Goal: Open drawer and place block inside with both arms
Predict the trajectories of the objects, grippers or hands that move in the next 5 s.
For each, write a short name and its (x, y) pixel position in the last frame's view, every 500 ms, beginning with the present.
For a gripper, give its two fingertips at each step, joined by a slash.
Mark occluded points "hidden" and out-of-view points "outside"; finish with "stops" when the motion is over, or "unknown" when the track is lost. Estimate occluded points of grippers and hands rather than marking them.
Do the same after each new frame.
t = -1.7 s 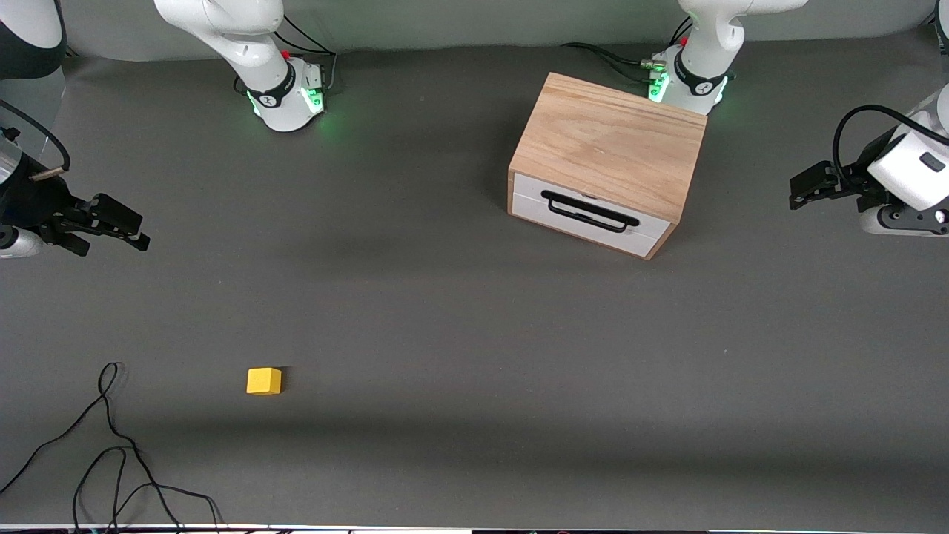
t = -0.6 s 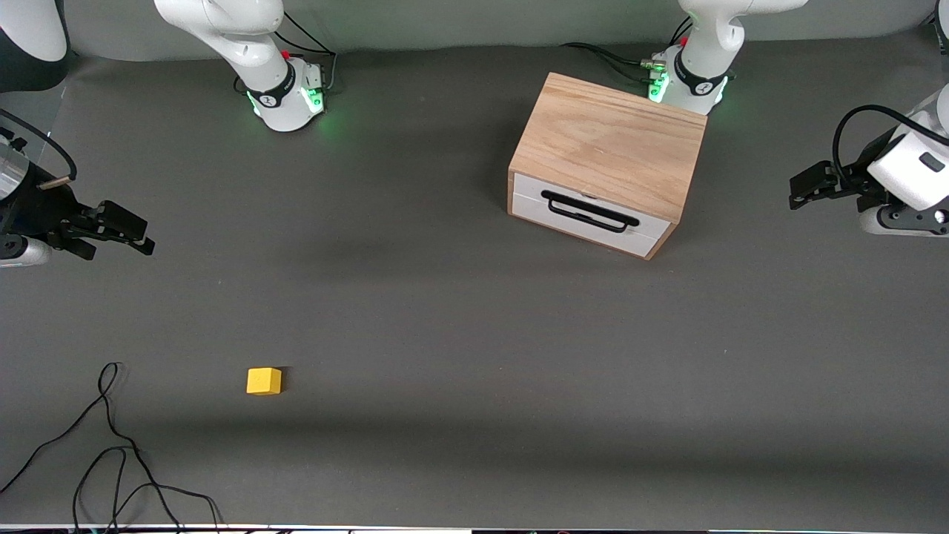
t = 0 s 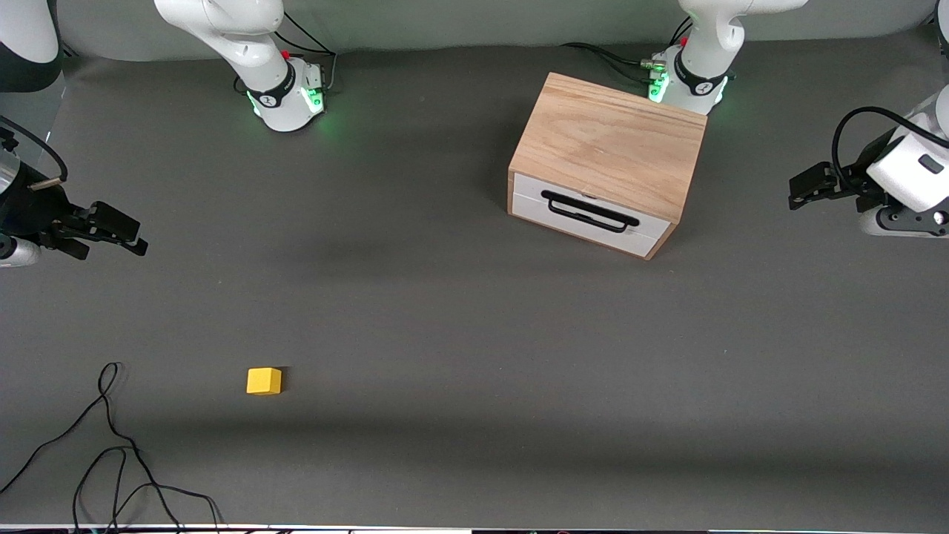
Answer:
wooden drawer with white front: (601, 179) (601, 179) (601, 179) (601, 179) (601, 179) (601, 179) (601, 179) (601, 179) (598, 184) (592, 198) (587, 213)
robot's left gripper: (794, 204)/(856, 205) (736, 206)/(793, 191) (642, 214)/(681, 176) (584, 224)/(606, 177) (576, 245)/(595, 200) (578, 255)/(595, 215) (576, 252)/(592, 213) (571, 257)/(587, 219) (567, 264)/(583, 225) (560, 283)/(576, 244) (556, 303)/(571, 264)
robot's right gripper: (89, 254)/(142, 251) (89, 256)/(143, 252) (88, 256)/(142, 252) (90, 257)/(143, 254) (96, 261)/(149, 258) (99, 262)/(152, 259) (107, 266)/(158, 263) (122, 281)/(171, 278) (125, 282)/(174, 279) (127, 286)/(177, 283) (150, 315)/(197, 311)

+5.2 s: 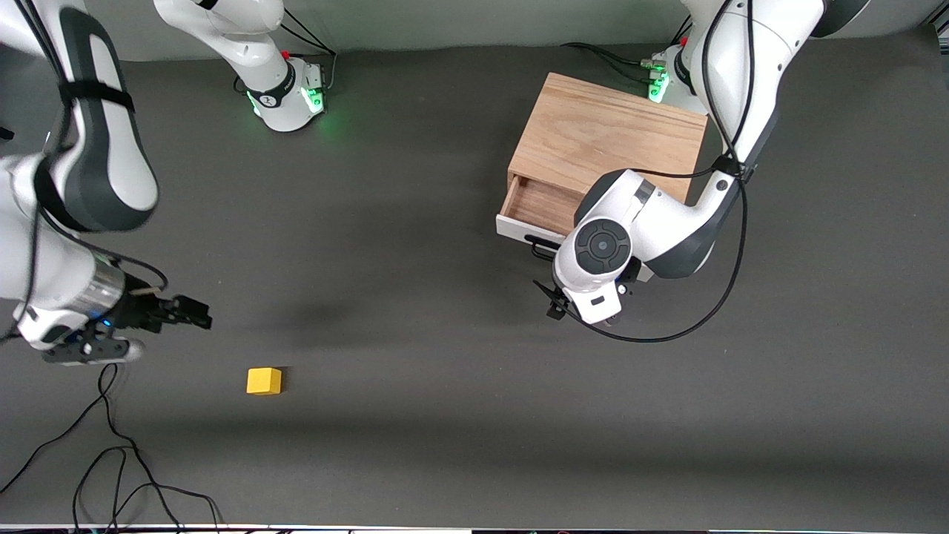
yellow block: (264, 381) (264, 381) (264, 381) (264, 381) (261, 384) (255, 385) (276, 350) (366, 293) (487, 257) hidden hidden
wooden drawer with white front: (586, 217) (583, 222) (578, 235) (575, 242) stops
robot's left gripper: (555, 304)/(571, 264) (554, 312)/(570, 272) (546, 328)/(562, 289) (544, 347)/(560, 307) (547, 371)/(561, 329) (650, 386)/(668, 339) (753, 320)/(794, 286) (783, 258)/(838, 241) (807, 236)/(868, 235) (810, 234)/(874, 234) (820, 236)/(885, 236)
robot's right gripper: (163, 328)/(209, 325) (201, 370)/(244, 365) (238, 381)/(278, 376) (244, 382)/(283, 376) (247, 384)/(271, 381) (239, 391)/(263, 388) (261, 349)/(291, 349) (354, 286)/(383, 292) (469, 252)/(498, 257) (541, 233)/(567, 237) (545, 226)/(569, 230)

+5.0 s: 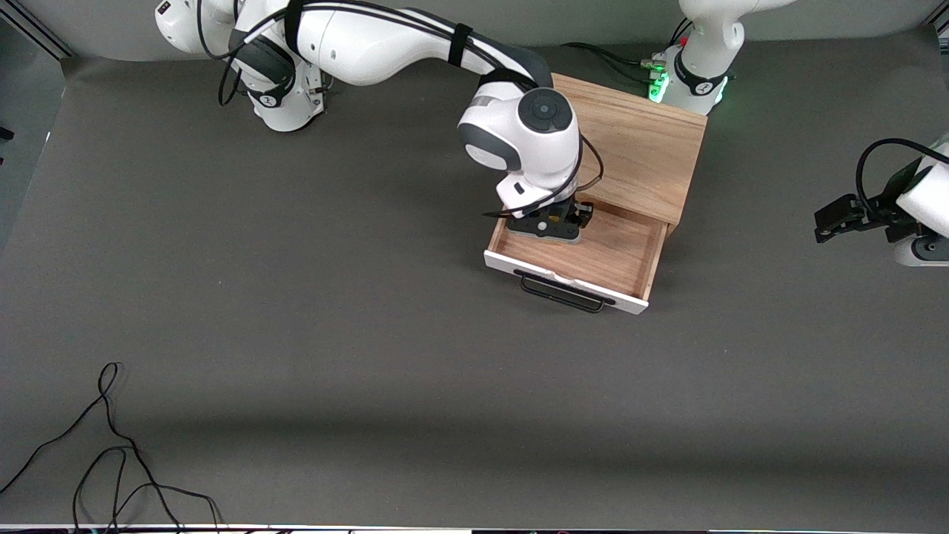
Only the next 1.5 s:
robot's right gripper: (544, 227)/(568, 231) (539, 229)/(569, 234) (500, 237)/(547, 250) (237, 287)/(283, 309)

